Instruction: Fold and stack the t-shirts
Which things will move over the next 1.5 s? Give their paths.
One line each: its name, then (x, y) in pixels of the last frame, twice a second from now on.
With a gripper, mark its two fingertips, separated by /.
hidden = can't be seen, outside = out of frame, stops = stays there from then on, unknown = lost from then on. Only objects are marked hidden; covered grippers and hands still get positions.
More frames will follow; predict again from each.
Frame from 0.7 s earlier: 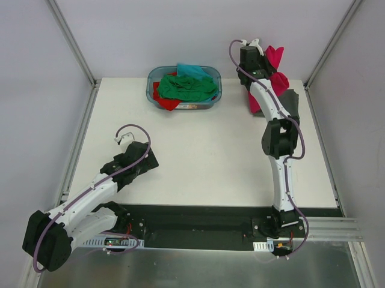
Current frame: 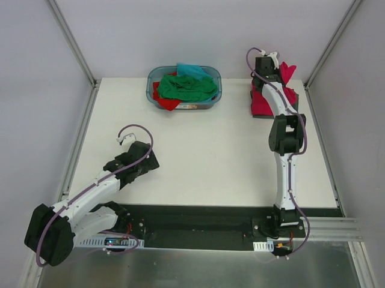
robot's right gripper: (284, 85)/(285, 85) (280, 91)/(297, 90) (278, 93)/(298, 93) (258, 145)/(278, 145)

